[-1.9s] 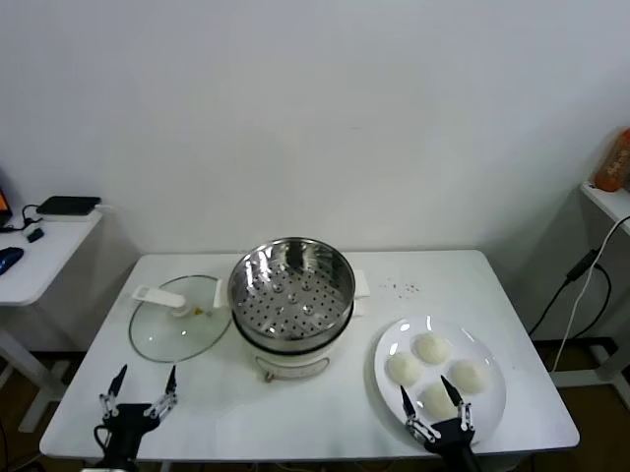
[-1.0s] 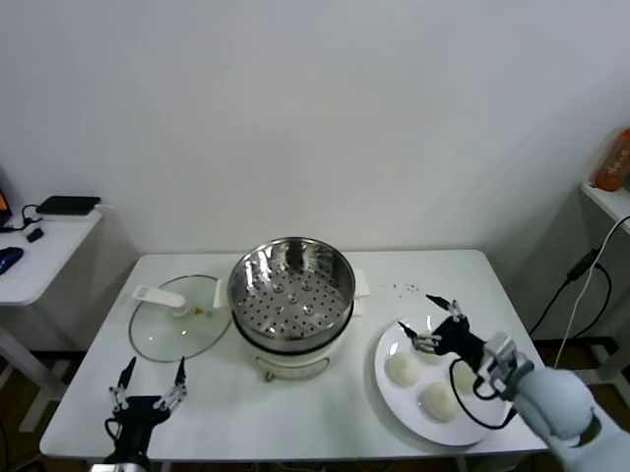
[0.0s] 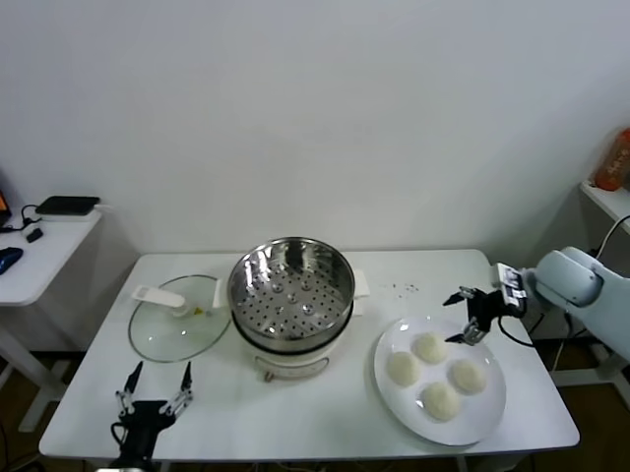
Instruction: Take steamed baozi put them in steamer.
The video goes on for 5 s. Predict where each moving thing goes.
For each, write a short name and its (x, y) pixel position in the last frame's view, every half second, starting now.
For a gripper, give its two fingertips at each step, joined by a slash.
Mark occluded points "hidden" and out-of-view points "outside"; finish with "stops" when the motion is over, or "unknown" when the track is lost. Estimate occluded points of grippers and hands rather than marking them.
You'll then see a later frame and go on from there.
white baozi: (431, 348) (431, 348) (431, 348) (431, 348) (430, 344) (423, 324) (405, 289) (369, 251) (326, 244) (300, 252) (291, 264)
robot's left gripper: (142, 356)/(189, 355) (138, 352)/(185, 352) (135, 349)/(182, 348) (133, 348)/(180, 346) (133, 348)/(180, 347) (133, 349)/(180, 348) (133, 348)/(180, 347) (134, 345)/(181, 345) (137, 338)/(185, 340) stops
robot's right gripper: (445, 305)/(447, 340) (437, 311)/(444, 345) (432, 325)/(440, 358) (429, 329)/(438, 362) (432, 334)/(439, 361) (423, 316)/(431, 342) (394, 263)/(412, 289) (343, 221)/(371, 240) (301, 227)/(329, 238) (284, 247)/(312, 256) (276, 257)/(303, 264)

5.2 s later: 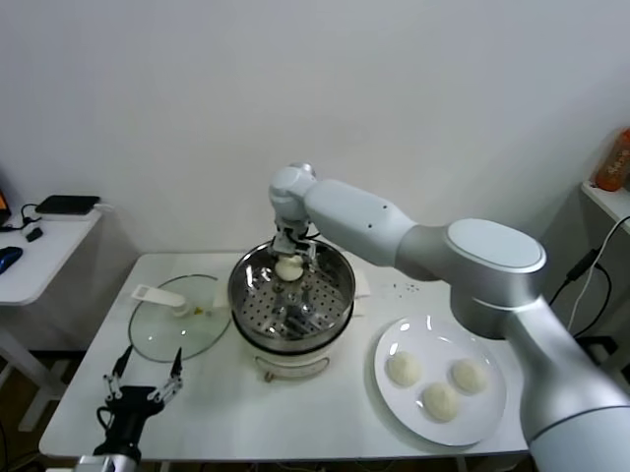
white baozi: (403, 369) (403, 369) (403, 369) (403, 369) (403, 369) (403, 369) (403, 369) (403, 369) (403, 369) (403, 367) (404, 348)
robot's left gripper: (131, 340)/(180, 342) (131, 341)/(180, 343) (131, 341)/(180, 342) (137, 340)/(186, 343) (145, 341)/(194, 344) stops
robot's right gripper: (278, 257)/(305, 264) (276, 257)/(309, 266) (285, 246)/(319, 257) (344, 229)/(376, 251) (407, 270)/(427, 303) (415, 315)/(428, 350) (407, 336)/(418, 371) (400, 346)/(411, 382) (399, 349)/(410, 384) (402, 354)/(410, 381) (407, 332)/(413, 360)

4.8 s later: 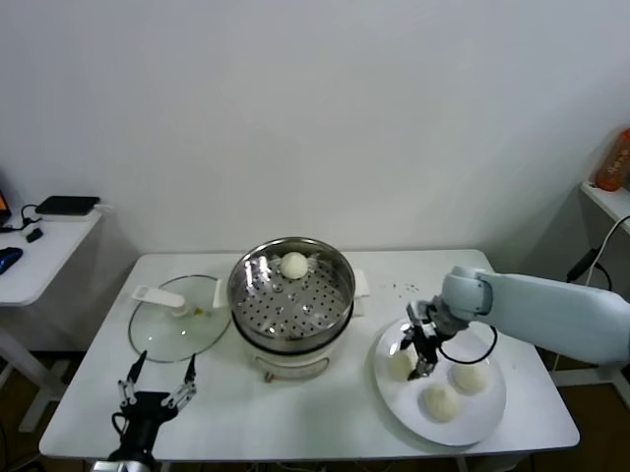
white baozi: (404, 365) (406, 323) (367, 273) (325, 279) (282, 284) (258, 289) stops
robot's right gripper: (404, 346)/(411, 374) (404, 302)/(409, 330) (360, 256)/(365, 285) (296, 249)/(301, 277) (263, 266)/(267, 293) (258, 275)/(261, 301) (256, 272)/(259, 304) (291, 249)/(297, 281) (353, 244)/(361, 278) (421, 299)/(435, 337) (445, 347)/(462, 386)

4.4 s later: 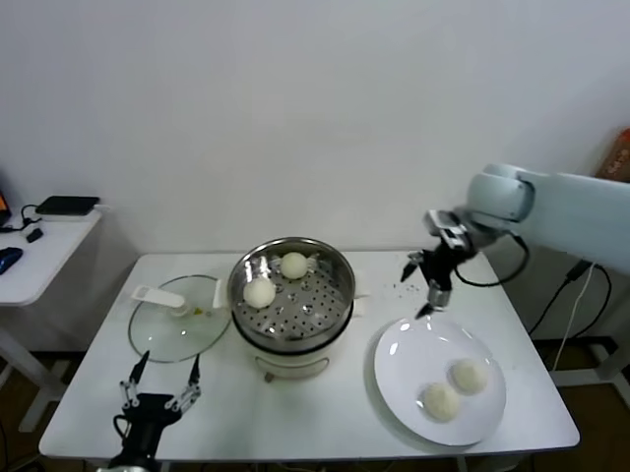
white baozi: (441, 401) (441, 401) (441, 401) (441, 401) (441, 401) (441, 397) (431, 350) (383, 287) (330, 258) (290, 284) (286, 310)
robot's right gripper: (411, 287)/(424, 323) (442, 340)/(459, 379) (442, 365)/(460, 404) (436, 377)/(454, 416) (435, 380)/(453, 419) (438, 380)/(452, 411) (419, 329)/(441, 356) (375, 254)/(407, 268) (302, 247)/(335, 251) (270, 283)/(301, 284) (269, 306)/(301, 305)

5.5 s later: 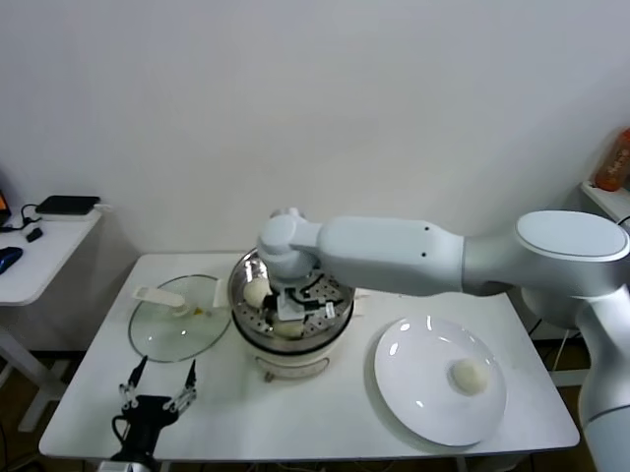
white baozi: (470, 376) (470, 376) (470, 376) (470, 376) (470, 376) (470, 376) (470, 376) (469, 375) (466, 367) (443, 323) (379, 251)
robot's left gripper: (147, 350)/(194, 353) (147, 350)/(194, 353) (150, 348)/(197, 352) (163, 340)/(209, 344) (168, 337)/(214, 343) (167, 341)/(213, 346) stops
robot's right gripper: (271, 320)/(303, 319) (270, 315)/(310, 314) (289, 277)/(329, 284) (370, 245)/(396, 276) (456, 284)/(472, 320) (481, 335)/(495, 373) (471, 351)/(483, 388) (466, 356)/(477, 392) (466, 358)/(474, 384) (445, 311)/(450, 336) (382, 239)/(386, 263)

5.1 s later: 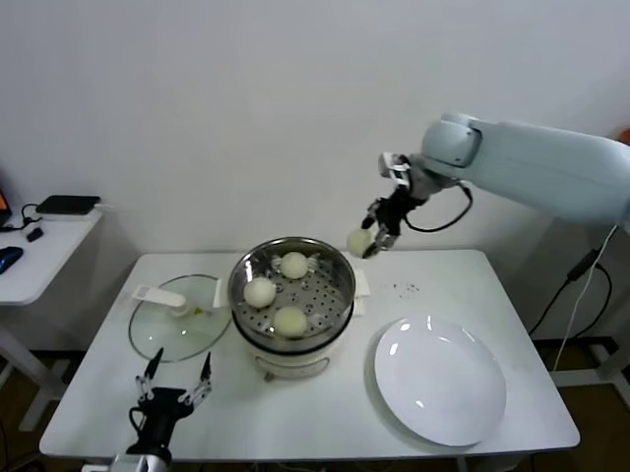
white baozi: (361, 242) (320, 257) (328, 278) (327, 284) (326, 291) stops
robot's left gripper: (163, 343)/(209, 347) (158, 347)/(204, 350) (155, 350)/(202, 353) (155, 352)/(202, 354) (154, 354)/(201, 357) (155, 353)/(201, 355) (158, 344)/(204, 347) (162, 340)/(209, 344) (159, 340)/(208, 342) (144, 332)/(193, 333) (139, 332)/(188, 333)
robot's right gripper: (367, 233)/(371, 257) (323, 244)/(328, 268) (329, 266)/(333, 289) (327, 275)/(331, 298) (325, 275)/(330, 302) (321, 263)/(326, 294) (322, 234)/(325, 268) (350, 208)/(339, 243) (380, 210)/(352, 237) (404, 269)/(369, 286) (420, 315)/(383, 326)

